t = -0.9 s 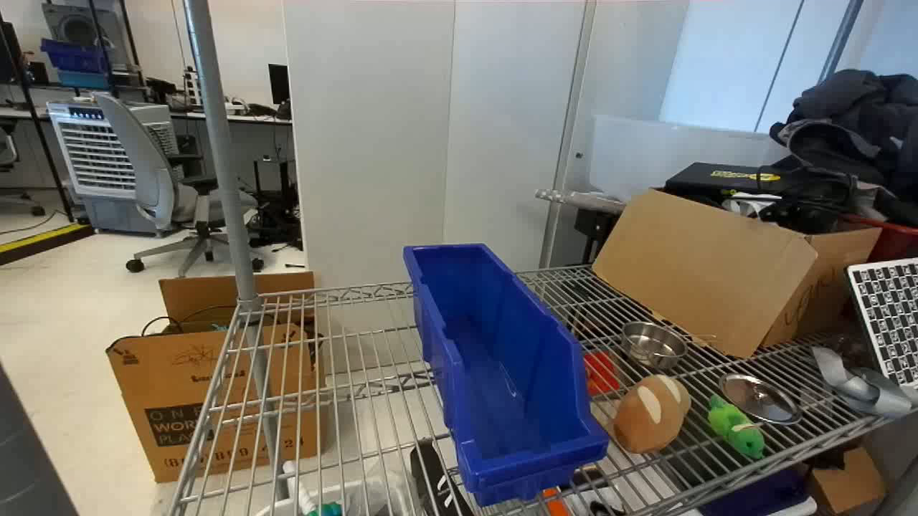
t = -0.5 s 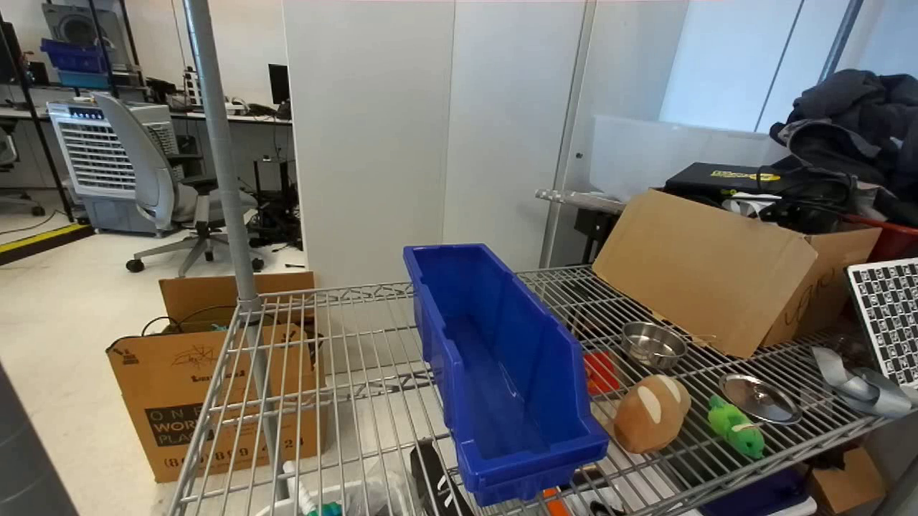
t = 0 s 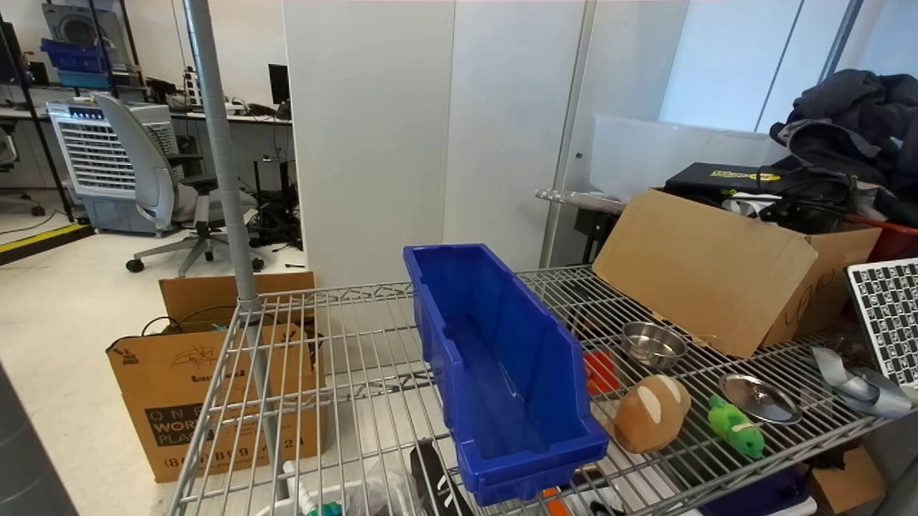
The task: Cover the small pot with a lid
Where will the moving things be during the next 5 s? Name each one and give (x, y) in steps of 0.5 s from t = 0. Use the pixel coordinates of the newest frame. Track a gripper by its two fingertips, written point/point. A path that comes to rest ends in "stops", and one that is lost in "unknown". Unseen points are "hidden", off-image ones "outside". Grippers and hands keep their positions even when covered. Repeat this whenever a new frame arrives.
round silver metal lid: (759, 398) (759, 398) (759, 398) (759, 398) (759, 398) (759, 398) (759, 398) (759, 398) (760, 397) (758, 378) (741, 335)
gripper: outside outside outside outside/(882, 298) (878, 327)/(822, 336) (840, 355)/(789, 368) (804, 371)/(758, 386) (786, 384)/(744, 398) (768, 392)/(752, 398) (764, 379)/(754, 383) (755, 322)/(745, 324)

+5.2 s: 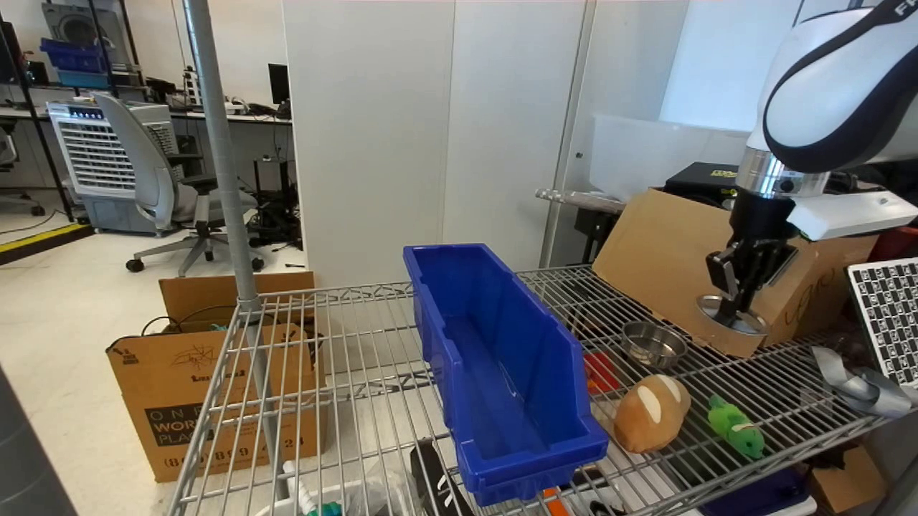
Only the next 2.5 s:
round silver metal lid: (732, 315) (697, 322) (663, 330) (650, 333) stops
gripper: (738, 310)/(728, 313) (676, 307)/(667, 309) (656, 320)/(647, 323) (653, 329)/(644, 332) stops

